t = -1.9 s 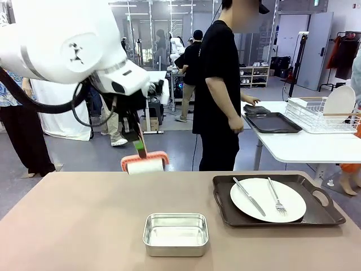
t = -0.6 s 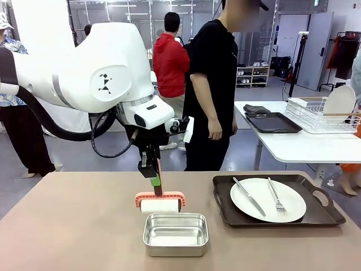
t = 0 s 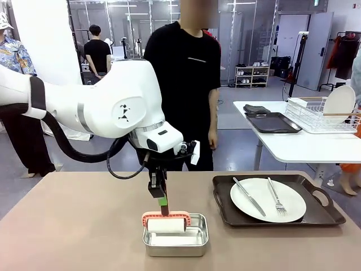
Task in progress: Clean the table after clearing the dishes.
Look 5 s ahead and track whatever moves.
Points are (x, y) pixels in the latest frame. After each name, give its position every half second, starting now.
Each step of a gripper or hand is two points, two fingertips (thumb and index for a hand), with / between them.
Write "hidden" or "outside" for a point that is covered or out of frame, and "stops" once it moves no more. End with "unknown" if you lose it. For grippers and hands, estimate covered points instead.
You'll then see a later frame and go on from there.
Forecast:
pink lint roller: (166, 213) (169, 215) (171, 216) stops
hand on the left: outside outside (146, 164)/(144, 168) (150, 165)/(149, 170) (153, 167)/(151, 171) (148, 168)/(145, 172) (142, 168)/(140, 172) (144, 168)/(141, 172) stops
hand on the right: (211, 146)/(214, 150) (210, 153)/(212, 157) (209, 160)/(211, 164) (214, 165)/(217, 169) (216, 167)/(219, 171) (209, 167)/(212, 171) (206, 167)/(209, 171) stops
robot's left gripper: (164, 204)/(165, 199) (170, 204)/(171, 199) (172, 207)/(173, 202) (173, 211)/(174, 206) (174, 210)/(174, 206) (173, 214)/(174, 201) (173, 210)/(175, 194) (171, 207)/(173, 188) stops

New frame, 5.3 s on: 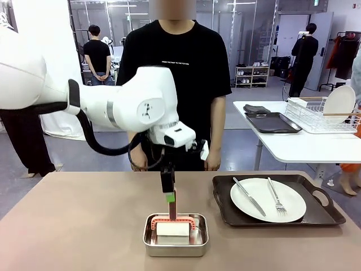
dark brown tray with handles: (276, 200) (276, 200) (276, 200) (276, 200) (276, 200) (276, 200) (276, 200) (276, 200) (272, 198) (260, 193) (240, 174)
white plate: (268, 200) (268, 200) (268, 200) (268, 200) (268, 200) (268, 200) (268, 200) (268, 200) (264, 197) (254, 191) (236, 173)
silver knife: (249, 196) (249, 196) (249, 196) (249, 196) (249, 196) (249, 196) (249, 196) (249, 196) (246, 195) (239, 190) (224, 173)
silver fork: (276, 196) (276, 196) (276, 196) (276, 196) (276, 196) (276, 196) (276, 196) (276, 196) (272, 194) (262, 187) (242, 169)
hand on the left: (147, 168)/(144, 172) (147, 168)/(144, 172) (147, 168)/(144, 172) (146, 168)/(144, 172) (146, 168)/(143, 172) (147, 168)/(144, 172) (155, 168)/(152, 172) (183, 161)/(184, 167) (204, 169)/(202, 177) (204, 175)/(200, 182) (191, 164)/(189, 172)
hand on the right: (205, 168)/(208, 172) (205, 168)/(208, 172) (205, 167)/(208, 171) (204, 167)/(207, 171) (204, 167)/(207, 171) (205, 168)/(208, 171) (213, 168)/(216, 172) (258, 165)/(266, 170) (286, 170)/(295, 173) (272, 167)/(279, 169) (245, 152)/(251, 153)
robot's left gripper: (171, 202)/(173, 184) (151, 157)/(146, 153) (85, 110)/(84, 129) (33, 127)/(32, 149) outside/(0, 162) outside stops

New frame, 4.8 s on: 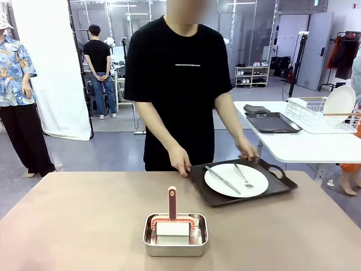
dark brown tray with handles: (241, 181) (239, 163) (236, 145) (264, 117) (270, 118) (270, 119) (271, 120) (272, 121) (273, 121) (274, 121) hidden
white plate: (236, 180) (236, 162) (236, 143) (263, 116) (267, 117) (269, 118) (271, 119) (272, 120) (273, 120) (273, 120) hidden
silver knife: (223, 180) (225, 163) (227, 145) (261, 119) (265, 119) (267, 120) (270, 122) (271, 123) hidden hidden hidden
silver fork: (243, 176) (241, 158) (239, 141) (262, 115) (266, 116) (268, 117) (269, 118) (271, 119) hidden hidden hidden
hand on the left: (190, 169)/(187, 177) (194, 158)/(191, 164) (199, 146)/(196, 151) (247, 125)/(243, 129) (264, 125)/(260, 129) (267, 126)/(263, 131) (269, 128)/(265, 132) (267, 129)/(263, 133) (244, 136)/(240, 140) (253, 127)/(250, 131) outside
hand on the right: (249, 158)/(256, 159) (238, 143)/(244, 145) (227, 129)/(232, 130) (239, 108)/(243, 110) outside outside outside outside (248, 110)/(254, 108) (248, 106)/(253, 104) outside
robot's right gripper: outside outside outside outside outside outside (328, 144)/(322, 126) (276, 163)/(267, 164) (261, 188)/(254, 198) (262, 188)/(254, 197) (257, 188)/(250, 199)

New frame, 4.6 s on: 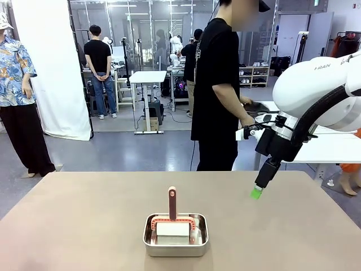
robot's right gripper: (262, 188)/(254, 197) (249, 188)/(243, 201) (212, 181)/(210, 199) (198, 179)/(196, 200) (191, 183)/(189, 205) (183, 185)/(180, 206) (179, 186)/(176, 207) (176, 187)/(173, 209) (175, 192)/(172, 209) (174, 198)/(173, 204) (174, 201)/(173, 204)

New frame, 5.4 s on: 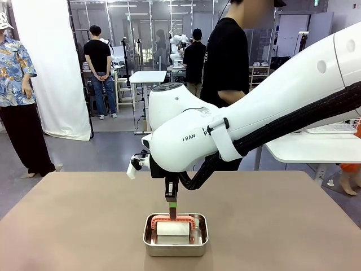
pink lint roller: (173, 217) (175, 195) (176, 191) (176, 187) (177, 183) (195, 183) (213, 183) (223, 183) (223, 185) (226, 188) (227, 193)
dark gray cloth: hidden (281, 111) (282, 105) (283, 99) (284, 94) hidden hidden hidden hidden hidden (271, 102)
hand on the left: outside outside outside outside (279, 91)/(283, 95) (277, 92)/(281, 96) (275, 92)/(279, 97) (274, 92)/(278, 97) (274, 90)/(279, 95) (275, 93)/(280, 98) (274, 100)/(278, 106)
hand on the right: outside outside outside outside outside outside outside (254, 89)/(258, 90) (264, 86)/(268, 86) (279, 82)/(284, 80) (288, 86)/(294, 84)
robot's right gripper: (174, 202)/(174, 202) (177, 179)/(176, 184) (180, 166)/(178, 171) (180, 166)/(178, 171) (180, 165)/(178, 169) (203, 150)/(199, 152) (238, 167)/(232, 165) (237, 173)/(232, 170) (238, 174)/(233, 170) (245, 179)/(240, 175) (242, 184)/(238, 181)

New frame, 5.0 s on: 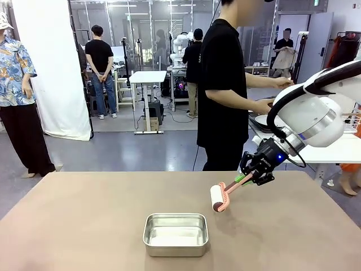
pink lint roller: (227, 193) (224, 203) (232, 204) (239, 205) (255, 204) (268, 202) (281, 201) (298, 200) (311, 199) (314, 184) (316, 164)
white plate: (275, 121) (275, 121) (275, 119) (276, 118) (273, 112) (271, 108) (270, 105) (267, 101) (267, 101) (270, 99) (281, 91)
dark gray cloth: (271, 102) (275, 98) (281, 99) (288, 99) (272, 110) (270, 106) (267, 102) (273, 108) (270, 103) (272, 102) (281, 109)
hand on the left: (274, 100)/(278, 106) (281, 98)/(278, 107) (285, 96)/(282, 106) (289, 94)/(287, 104) (271, 103)/(277, 109) (269, 100)/(274, 106) (266, 96)/(271, 102) (277, 100)/(280, 106) (271, 95)/(274, 101) (269, 93)/(274, 100) (279, 100)/(284, 106)
hand on the right: (288, 86)/(294, 84) (280, 93)/(285, 92) (268, 102)/(271, 103) (256, 110)/(258, 113) (256, 98)/(260, 100) (255, 96)/(258, 99) (253, 94)/(256, 97) (250, 93)/(253, 96) (251, 93)/(254, 97) (256, 90)/(257, 94) (268, 82)/(267, 84)
robot's right gripper: (242, 184)/(238, 181) (240, 195)/(235, 191) (245, 199)/(241, 195) (257, 199)/(253, 195) (273, 197)/(269, 193) (286, 194)/(281, 190) (298, 190)/(293, 188) (312, 187)/(306, 186) (327, 185)/(321, 184) (325, 175)/(319, 174) (325, 147)/(318, 148)

